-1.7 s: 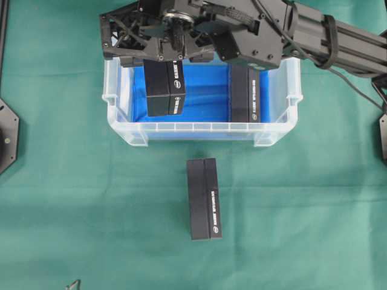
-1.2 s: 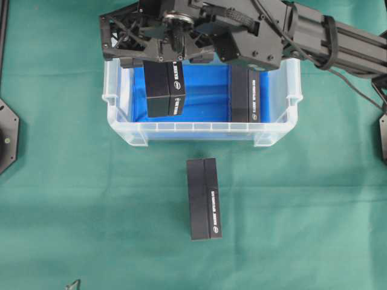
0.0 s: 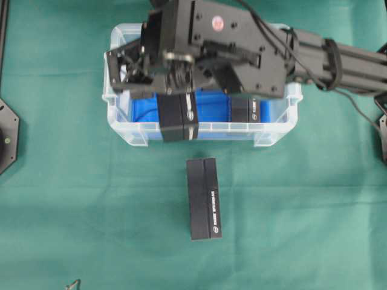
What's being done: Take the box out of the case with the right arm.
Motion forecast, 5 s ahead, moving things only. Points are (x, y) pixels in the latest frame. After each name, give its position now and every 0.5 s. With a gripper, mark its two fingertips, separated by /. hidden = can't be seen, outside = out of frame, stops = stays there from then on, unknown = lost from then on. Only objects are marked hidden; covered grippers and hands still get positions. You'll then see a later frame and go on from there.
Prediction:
black box: (176, 92) (172, 134) (169, 176) (163, 183) (157, 194) (156, 200) (157, 203) (157, 207) stops
robot's right gripper: (154, 76)/(195, 76) (151, 126)/(194, 127) (148, 167)/(191, 169) (145, 172)/(186, 172) (136, 193)/(172, 193) (142, 204)/(175, 204) (146, 204)/(178, 204) (137, 203)/(180, 202) (137, 202)/(179, 201) (135, 191)/(181, 191) (147, 175)/(196, 175)

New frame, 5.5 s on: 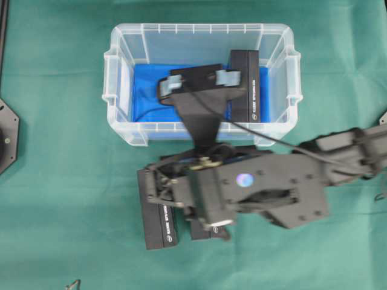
robot's right gripper: (188, 168)/(234, 167) (264, 155)/(311, 156) (345, 151)/outside (349, 138)/outside (341, 82)/(383, 82) (335, 61)/(376, 62) (335, 61)/(376, 62) (319, 64)/(358, 66) (244, 58)/(282, 57) (232, 59)/(275, 58) (230, 60)/(276, 58)

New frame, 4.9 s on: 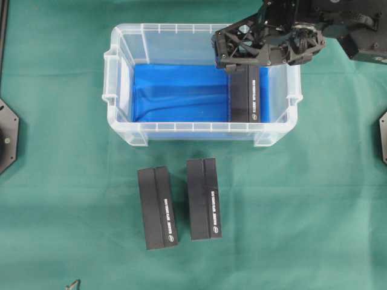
robot's right gripper: (230, 60)/(276, 58) (230, 60)/(275, 60) (229, 61)/(275, 61) (229, 61)/(275, 61) (229, 62)/(274, 61) (229, 62)/(274, 62) (226, 69)/(270, 68) (224, 82)/(266, 81) (222, 87)/(263, 87) (223, 87)/(264, 87) (234, 88)/(263, 89)

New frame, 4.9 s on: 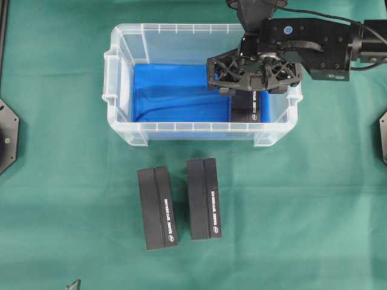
black box: (244, 88) (244, 88) (244, 88) (250, 77) (257, 66) (262, 53) (262, 53) (262, 53) (262, 54) (262, 59) (263, 80)
robot's right gripper: (234, 87)/(263, 89) (234, 88)/(263, 90) (233, 88)/(263, 90) (233, 84)/(263, 85) (243, 53)/(278, 54) (247, 36)/(285, 38) (247, 37)/(285, 38) (247, 37)/(285, 39) (247, 37)/(285, 39) (247, 39)/(285, 40) (244, 63)/(282, 61)

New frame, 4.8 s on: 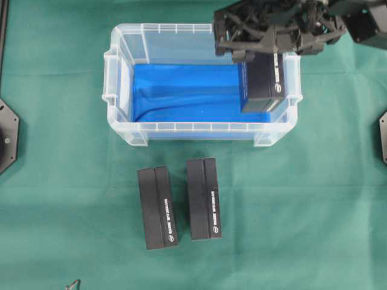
black box: (262, 63) (266, 115) (275, 177) (274, 180) (269, 190) (261, 196) (257, 201) stops
robot's right gripper: (246, 47)/(284, 47) (248, 109)/(288, 106) (260, 172)/(300, 169) (257, 176)/(296, 173) (253, 185)/(289, 184) (251, 190)/(282, 190) (247, 198)/(277, 199) (243, 197)/(285, 198) (242, 194)/(286, 195) (253, 179)/(303, 179) (274, 173)/(325, 173)

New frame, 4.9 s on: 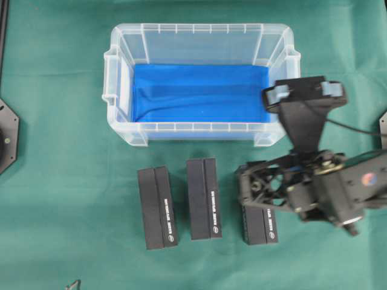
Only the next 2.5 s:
robot's right gripper: (263, 175)/(313, 175) (317, 164)/(368, 166) (339, 154)/outside (335, 99)/(385, 100) (333, 51)/(380, 51) (333, 51)/(380, 51)

